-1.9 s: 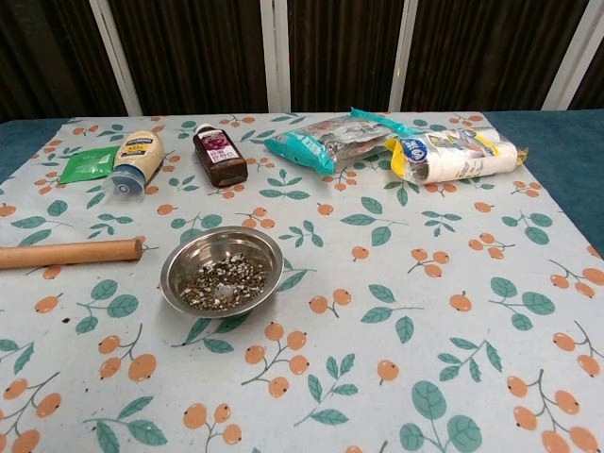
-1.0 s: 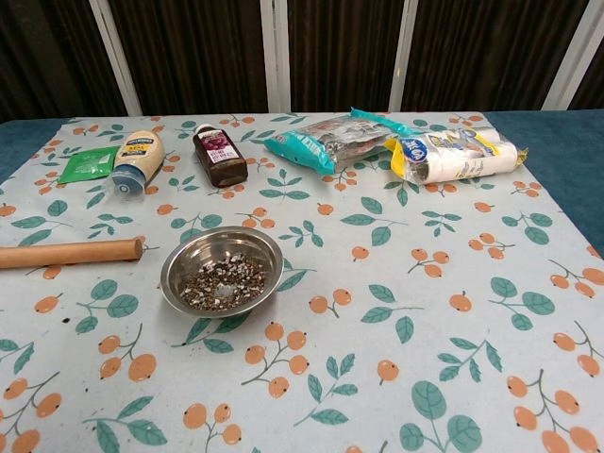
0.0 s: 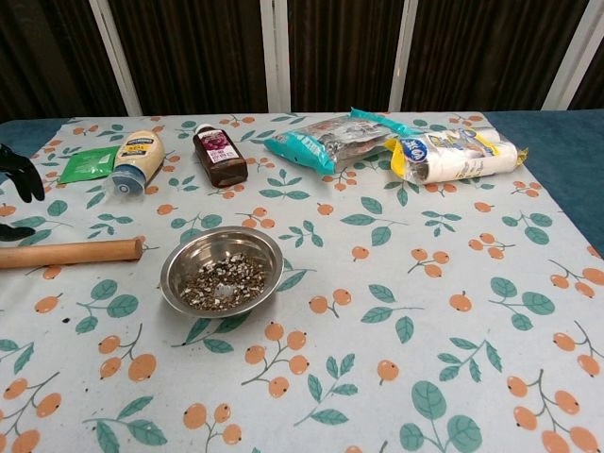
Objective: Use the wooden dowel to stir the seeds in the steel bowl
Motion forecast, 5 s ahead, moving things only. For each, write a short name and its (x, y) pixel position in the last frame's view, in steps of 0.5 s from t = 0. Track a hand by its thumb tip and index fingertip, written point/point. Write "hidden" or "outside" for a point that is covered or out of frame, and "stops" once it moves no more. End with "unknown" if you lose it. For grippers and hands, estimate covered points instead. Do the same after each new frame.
wooden dowel: (66, 254) (66, 254) (66, 254) (66, 254) (67, 256) (69, 260) (72, 243) (73, 196) (87, 123) (143, 88) (222, 96)
five-fingered robot hand: (33, 231)/(41, 198) (73, 247)/(76, 222) (103, 260)/(104, 238) (116, 260)/(117, 241) (119, 262)/(120, 243) (124, 259)/(123, 241) (129, 232)/(127, 212) (136, 168)/(132, 146) (133, 76)/(123, 42) (174, 13)/(160, 4) (237, 19)/(220, 0)

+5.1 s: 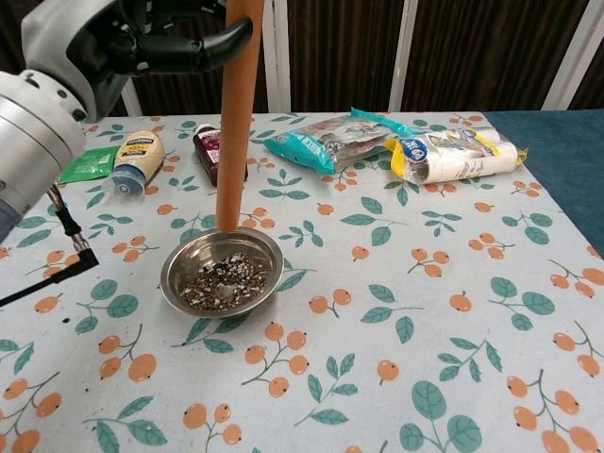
wooden dowel: (238, 99) (239, 126) (223, 149) (223, 161) (232, 169) (230, 179) (231, 164) (231, 175) (223, 188) (224, 177) (218, 183)
five-fingered robot hand: (250, 23)/(232, 0) (242, 47)/(223, 11) (221, 72)/(201, 36) (220, 88)/(201, 49) (228, 100)/(210, 58) (226, 115)/(207, 73) (226, 98)/(206, 53) (226, 109)/(207, 66) (219, 123)/(201, 81) (221, 113)/(204, 67) (217, 124)/(202, 79)

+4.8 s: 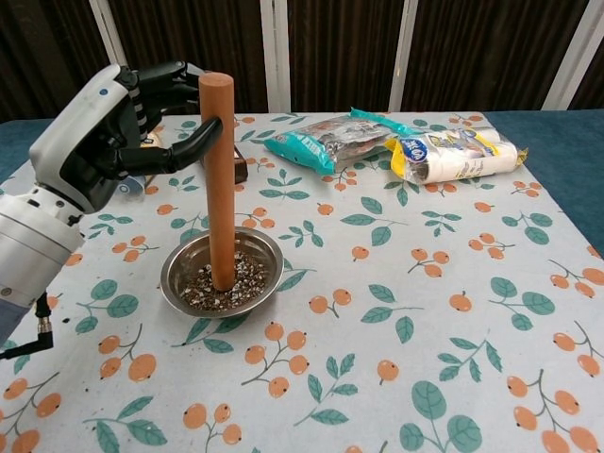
wooden dowel: (220, 181) (216, 187) (216, 144) (189, 113) (95, 83) (19, 93) (22, 161) (49, 234) (69, 250) (80, 263) (80, 263)
five-fingered robot hand: (219, 121)/(204, 76) (213, 129)/(198, 84) (211, 76)/(191, 27) (185, 37)/(165, 5) (101, 15)/(84, 0) outside outside (87, 230)/(90, 206) (111, 244)/(119, 218) (104, 233)/(117, 205) outside

